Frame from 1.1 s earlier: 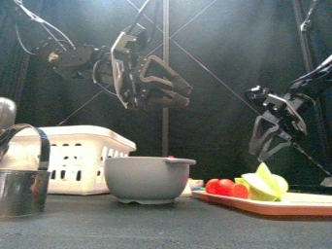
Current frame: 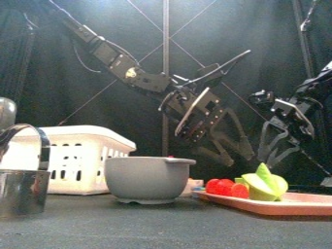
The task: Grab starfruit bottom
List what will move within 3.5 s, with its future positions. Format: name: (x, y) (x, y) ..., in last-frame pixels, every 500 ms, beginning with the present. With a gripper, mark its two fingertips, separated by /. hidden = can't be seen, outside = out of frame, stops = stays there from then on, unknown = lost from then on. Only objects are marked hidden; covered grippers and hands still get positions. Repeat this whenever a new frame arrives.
left gripper: (252, 158)/(232, 165) (255, 162)/(236, 169) (258, 167)/(240, 174) (260, 172)/(244, 179) (260, 176)/(246, 183) (260, 181)/(247, 187) (258, 184)/(248, 188) (258, 184)/(248, 188)

